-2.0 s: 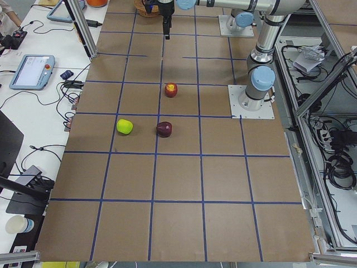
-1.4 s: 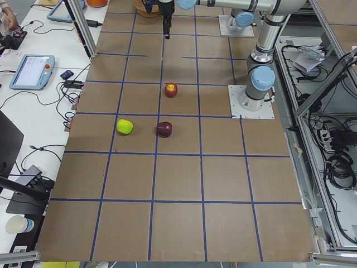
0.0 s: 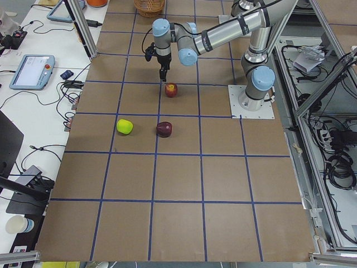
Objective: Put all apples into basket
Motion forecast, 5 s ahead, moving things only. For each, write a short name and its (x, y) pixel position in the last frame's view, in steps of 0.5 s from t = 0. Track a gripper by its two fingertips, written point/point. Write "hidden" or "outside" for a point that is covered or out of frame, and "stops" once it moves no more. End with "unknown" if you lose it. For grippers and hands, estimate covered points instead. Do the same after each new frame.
red-yellow apple: (171, 90) (171, 90) (171, 90) (171, 89) (171, 75) (171, 60) hidden hidden hidden hidden (171, 52)
robot's left gripper: (166, 87)/(169, 76) (167, 91)/(170, 80) (168, 93)/(170, 82) (169, 96)/(171, 86) (169, 84)/(170, 75) (170, 60)/(170, 51) (170, 56)/(170, 47) (160, 60)/(162, 50) (149, 96)/(153, 85) (151, 122)/(156, 109) (156, 131)/(159, 117)
robot's right gripper: outside outside outside outside outside outside outside outside (169, 9)/(173, 2) (167, 30)/(172, 24) (169, 44)/(174, 37)

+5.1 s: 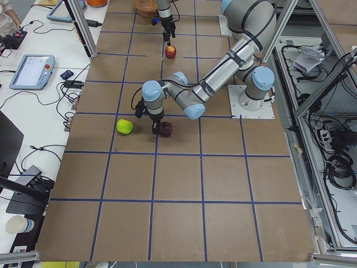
red-yellow apple: (171, 52) (171, 52) (171, 52) (170, 51) (163, 33) (158, 20) hidden hidden hidden hidden (148, 3)
dark red apple: (164, 130) (164, 129) (164, 128) (160, 120) (154, 96) (153, 74) (160, 61) (165, 51) stops
robot's left gripper: (158, 133)/(161, 119) (165, 135)/(165, 121) (166, 134)/(167, 121) (161, 125)/(163, 113) (151, 98)/(155, 88) (156, 71)/(158, 61) (166, 58)/(167, 49) (166, 58)/(167, 49) (159, 56)/(161, 46) (147, 79)/(151, 67) (131, 108)/(140, 96)
robot's right gripper: (170, 46)/(174, 39) (169, 53)/(173, 45) (169, 56)/(173, 48) (168, 53)/(172, 47) (160, 35)/(165, 30) (152, 5)/outside outside outside (150, 1)/outside stops

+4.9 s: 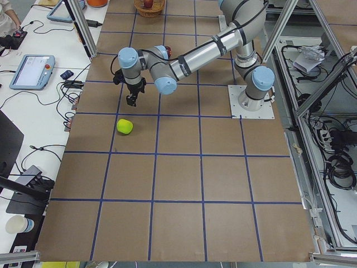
dark red apple: (165, 52) (165, 52) (165, 52) (165, 52) (163, 50) (161, 47) (158, 44) hidden hidden hidden hidden
green apple: (125, 127) (125, 127) (125, 127) (125, 127) hidden hidden hidden hidden (163, 49) (163, 48) (160, 50)
robot's left gripper: (136, 104)/(144, 92) (123, 119)/(132, 107) (121, 129)/(130, 116) (120, 132)/(128, 119) (123, 130)/(129, 119) (129, 112)/(134, 101) (143, 92)/(144, 80) (153, 68)/(153, 58) (163, 55)/(163, 47) (160, 53)/(161, 45) (157, 57)/(158, 49)
robot's right gripper: outside (149, 17)/(155, 12) (156, 40)/(163, 35) (160, 52)/(166, 45) (164, 56)/(170, 49) (162, 60)/(168, 53) (155, 47)/(161, 41) (151, 16)/(155, 9) outside outside outside

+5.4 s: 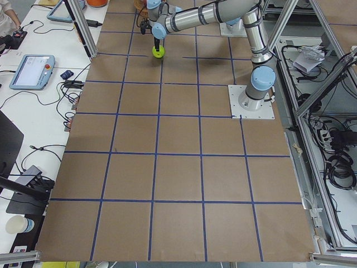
green apple: (158, 51) (158, 51) (158, 51) (158, 51) (158, 51) (158, 51) (156, 47) (154, 43) hidden hidden hidden
robot's left gripper: (158, 52)/(158, 43) (161, 38)/(161, 28) (163, 36)/(164, 26) (162, 45)/(164, 34) (161, 48)/(163, 37) (161, 47)/(163, 36) stops
robot's right gripper: outside outside (152, 0)/outside (153, 23)/(156, 16) (151, 42)/(152, 35) (155, 52)/(156, 45) (159, 56)/(159, 49) (157, 53)/(157, 47) (147, 21)/(149, 16) outside (150, 4)/outside

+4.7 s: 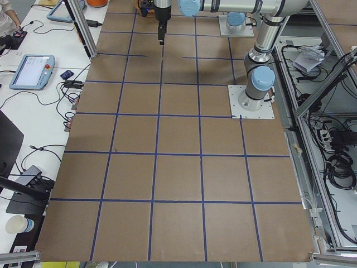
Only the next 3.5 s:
robot's right gripper: (150, 1)/outside (150, 4)/outside outside outside outside outside outside outside

